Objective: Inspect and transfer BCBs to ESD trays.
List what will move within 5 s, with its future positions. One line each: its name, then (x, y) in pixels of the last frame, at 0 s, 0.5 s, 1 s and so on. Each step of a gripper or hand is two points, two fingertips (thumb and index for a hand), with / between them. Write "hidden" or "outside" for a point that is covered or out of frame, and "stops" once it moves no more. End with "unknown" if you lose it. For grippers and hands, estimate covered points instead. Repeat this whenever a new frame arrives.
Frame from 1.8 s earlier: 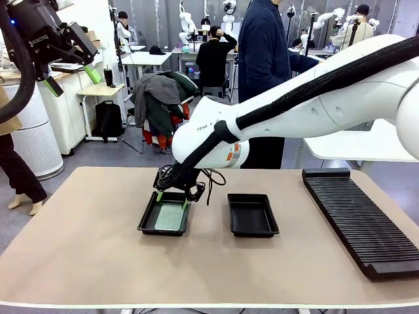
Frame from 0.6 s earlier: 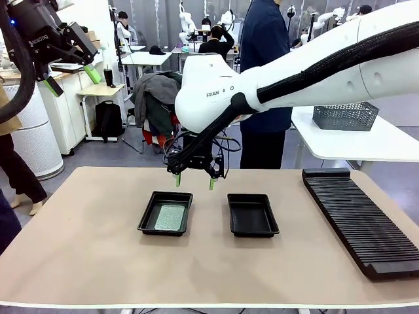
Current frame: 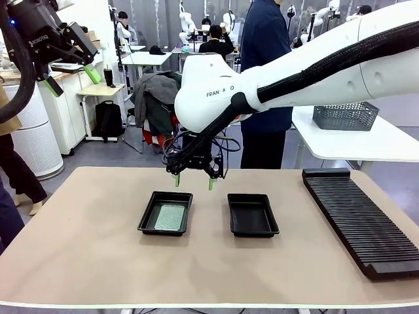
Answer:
robot's left gripper: (97, 82)/(62, 94) (97, 82)/(62, 94) (97, 82)/(62, 94) (102, 91)/(69, 101) (132, 132)/(102, 136) (155, 173)/(127, 175) (161, 187)/(133, 188) (161, 197)/(134, 197) (162, 203)/(137, 203) (158, 206)/(139, 206) (153, 209)/(142, 209)
robot's right gripper: (210, 187)/(180, 184) (210, 187)/(180, 183) (210, 187)/(180, 183) (210, 185)/(180, 180) (224, 173)/(194, 160) (245, 166)/(217, 147) (259, 162)/(234, 140) stops

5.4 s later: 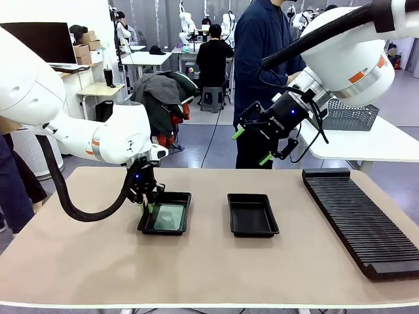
black ESD tray: (164, 213) (163, 213) (162, 213) (161, 213) (154, 209) (135, 205) (107, 205) (86, 209) (83, 213) stops
green circuit board: (169, 217) (167, 217) (167, 217) (166, 217) (158, 213) (139, 209) (112, 210) (92, 214) (90, 217) stops
hand on the left: (308, 71)/(312, 76) (304, 71)/(309, 77) (301, 72)/(306, 77) (304, 71)/(308, 77) outside outside (346, 107)/(351, 110) outside outside outside outside
robot's left gripper: (149, 210)/(145, 210) (147, 211)/(146, 211) (147, 210)/(146, 210) (146, 210)/(145, 210) (140, 208)/(139, 208) (122, 200)/(122, 200) (93, 201)/(93, 201) (72, 207)/(71, 207) (69, 212)/(69, 212) (70, 211)/(68, 212) (73, 205)/(59, 209)

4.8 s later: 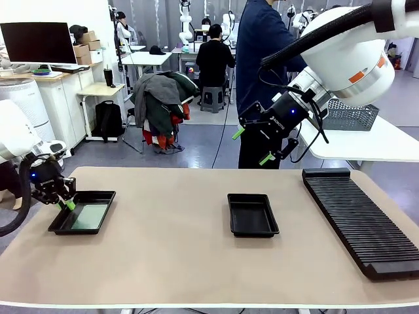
robot's left gripper: (73, 208)/(64, 211) (73, 199)/(52, 203) (74, 184)/(49, 184) (71, 181)/(45, 180) (69, 179)/(39, 178) stops

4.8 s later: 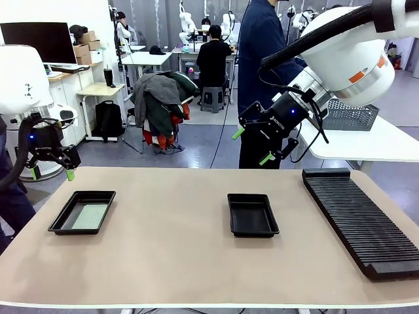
hand on the left: outside outside outside outside outside outside outside outside outside (227, 149)/(223, 152) (215, 153)/(211, 155)

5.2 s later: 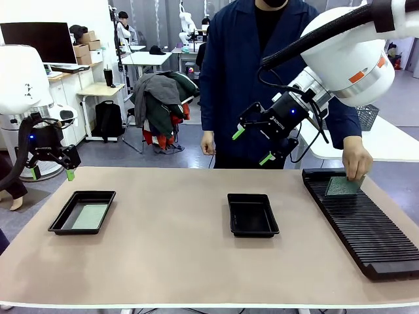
hand on the left: (213, 152)/(209, 155) (215, 153)/(211, 156) (222, 158)/(218, 161) (230, 163)/(226, 166) (238, 166)/(233, 169) (261, 148)/(256, 150) (267, 144)/(263, 148) (269, 148)/(265, 151) (275, 150)/(271, 153) (280, 152)/(276, 155) (281, 149)/(276, 152)
robot's right gripper: (259, 162)/(235, 139) (259, 162)/(235, 139) (259, 162)/(235, 139) (260, 162)/(235, 139) (305, 147)/(278, 132) (354, 95)/(341, 97) (385, 72)/(394, 84) (399, 69)/outside (400, 71)/outside (400, 70)/outside (387, 91)/(408, 105)

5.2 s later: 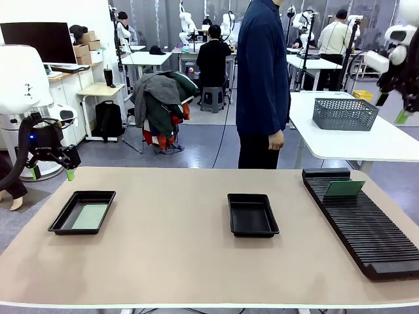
robot's right gripper: (378, 106)/(398, 122) (362, 137)/(379, 154) (350, 155)/(365, 172) (340, 169)/(355, 186) (340, 175)/(353, 192) (341, 177)/(353, 194) (340, 177)/(351, 193) (341, 180)/(351, 194) (343, 182)/(350, 193) (344, 185)/(348, 191) (346, 187)/(348, 190)

